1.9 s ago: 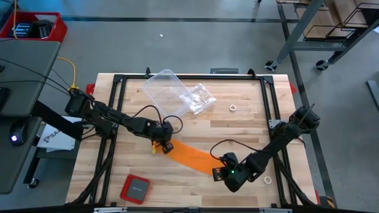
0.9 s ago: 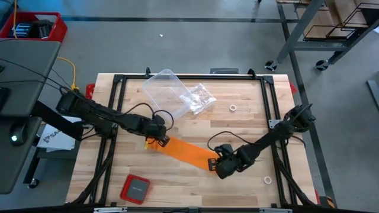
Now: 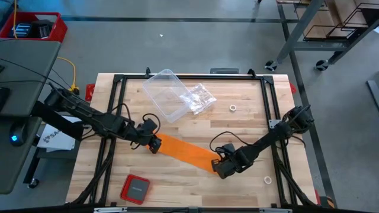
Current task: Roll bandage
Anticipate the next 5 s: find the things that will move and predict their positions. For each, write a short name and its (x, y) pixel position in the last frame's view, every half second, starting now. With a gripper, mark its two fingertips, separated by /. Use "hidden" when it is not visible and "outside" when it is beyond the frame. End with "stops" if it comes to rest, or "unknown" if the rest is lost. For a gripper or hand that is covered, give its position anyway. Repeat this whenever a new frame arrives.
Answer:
orange bandage: (188, 152) (191, 150) (191, 150) (193, 152) (195, 154) (196, 155) (195, 155) (196, 155) (199, 154) (202, 156) (208, 160)
robot's left gripper: (161, 140)/(161, 140) (158, 145)/(158, 145) (155, 143)/(155, 143) (155, 144)/(155, 144) (156, 144)/(156, 144) (162, 147)/(162, 147) (166, 140)/(166, 140) (165, 142)/(165, 142) (164, 137)/(164, 137) (160, 134)/(160, 134) (161, 132)/(161, 132)
robot's right gripper: (224, 164)/(224, 164) (235, 157)/(235, 157) (234, 155)/(234, 155) (236, 160)/(236, 160) (243, 168)/(243, 168) (243, 170)/(243, 170) (242, 170)/(242, 170) (242, 171)/(242, 171) (247, 175)/(247, 175) (249, 177)/(249, 177) (250, 179)/(250, 179)

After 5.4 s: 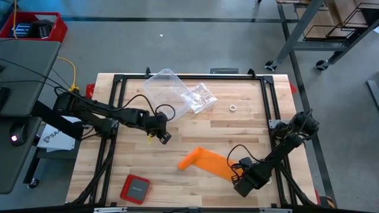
orange bandage: (212, 164) (211, 163) (211, 163) (209, 162) (208, 160) (208, 161) (210, 163) (209, 163) (208, 163) (202, 159) (182, 146)
robot's left gripper: (167, 133)/(167, 133) (170, 141)/(170, 141) (177, 162)/(177, 162) (188, 168)/(188, 168) (181, 148)/(181, 148) (182, 127)/(182, 127) (183, 150)/(183, 150) (185, 144)/(185, 144) (184, 147)/(184, 147) (177, 143)/(177, 143) (178, 137)/(178, 137)
robot's right gripper: (248, 179)/(248, 179) (248, 179)/(248, 179) (246, 180)/(246, 180) (245, 181)/(245, 181) (244, 180)/(244, 180) (243, 179)/(243, 179) (241, 184)/(241, 184) (244, 186)/(244, 186) (245, 186)/(245, 186) (256, 186)/(256, 186) (258, 186)/(258, 186)

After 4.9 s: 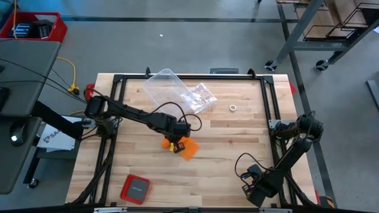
orange bandage: (182, 146) (182, 147) (181, 147) (186, 150) (196, 158) (203, 163) (204, 163) (202, 161) (201, 160) (207, 164) (210, 167)
robot's left gripper: (177, 138)/(177, 138) (177, 135)/(177, 135) (178, 134)/(178, 134) (178, 134)/(178, 134) (177, 143)/(177, 143) (172, 140)/(172, 140) (177, 150)/(177, 150) (177, 144)/(177, 144) (172, 133)/(172, 133) (169, 130)/(169, 130) (179, 157)/(179, 157)
robot's right gripper: (260, 185)/(260, 185) (213, 176)/(213, 176) (193, 153)/(193, 153) (197, 158)/(197, 158) (219, 177)/(219, 177) (237, 185)/(237, 185) (240, 186)/(240, 186) (240, 186)/(240, 186) (240, 186)/(240, 186) (243, 188)/(243, 188) (244, 188)/(244, 188)

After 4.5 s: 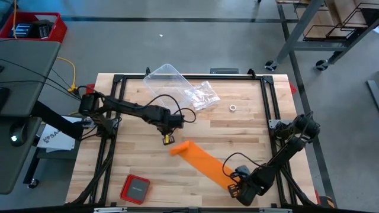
orange bandage: (207, 164) (210, 167) (211, 168) (208, 164) (206, 161) (208, 161) (209, 161) (210, 161) (212, 162) stops
robot's left gripper: (169, 130)/(169, 130) (179, 157)/(179, 157) (182, 161)/(182, 161) (175, 136)/(175, 136) (181, 128)/(181, 128) (181, 151)/(181, 151) (180, 136)/(180, 136) (174, 124)/(174, 124) (178, 131)/(178, 131) (186, 144)/(186, 144) (188, 140)/(188, 140)
robot's right gripper: (243, 188)/(243, 188) (244, 188)/(244, 188) (243, 188)/(243, 188) (243, 189)/(243, 189) (243, 189)/(243, 189) (243, 189)/(243, 189) (243, 189)/(243, 189) (247, 195)/(247, 195) (251, 197)/(251, 197) (251, 196)/(251, 196) (254, 194)/(254, 194)

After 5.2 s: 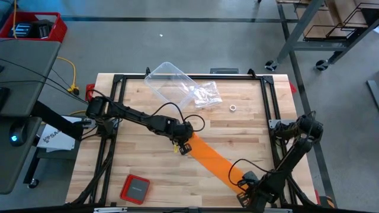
orange bandage: (215, 162) (214, 162) (214, 162) (214, 162) (213, 162) (212, 162) (214, 164) (230, 182) stops
robot's left gripper: (188, 140)/(188, 140) (188, 134)/(188, 134) (187, 134)/(187, 134) (187, 138)/(187, 138) (186, 136)/(186, 136) (179, 132)/(179, 132) (178, 127)/(178, 127) (172, 124)/(172, 124) (188, 139)/(188, 139) (187, 145)/(187, 145) (185, 151)/(185, 151)
robot's right gripper: (251, 195)/(251, 195) (220, 172)/(220, 172) (215, 164)/(215, 164) (216, 171)/(216, 171) (218, 175)/(218, 175) (227, 182)/(227, 182) (228, 185)/(228, 185) (229, 186)/(229, 186) (228, 186)/(228, 186) (230, 182)/(230, 182) (229, 182)/(229, 182)

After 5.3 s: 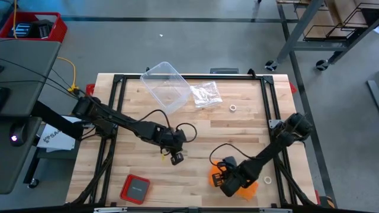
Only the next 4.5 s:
orange bandage: (231, 180) (228, 179) (225, 178) (223, 177) (224, 177) (224, 177) (223, 178) (223, 180) stops
robot's left gripper: (182, 149)/(182, 149) (180, 137)/(180, 137) (190, 163)/(190, 163) (196, 170)/(196, 170) (200, 168)/(200, 168) (201, 170)/(201, 170) (193, 167)/(193, 167) (183, 161)/(183, 161) (183, 155)/(183, 155) (200, 172)/(200, 174)
robot's right gripper: (223, 177)/(223, 177) (186, 157)/(186, 157) (213, 174)/(213, 174) (216, 173)/(216, 173) (211, 173)/(211, 173) (210, 173)/(210, 173) (228, 184)/(228, 184) (239, 191)/(239, 191) stops

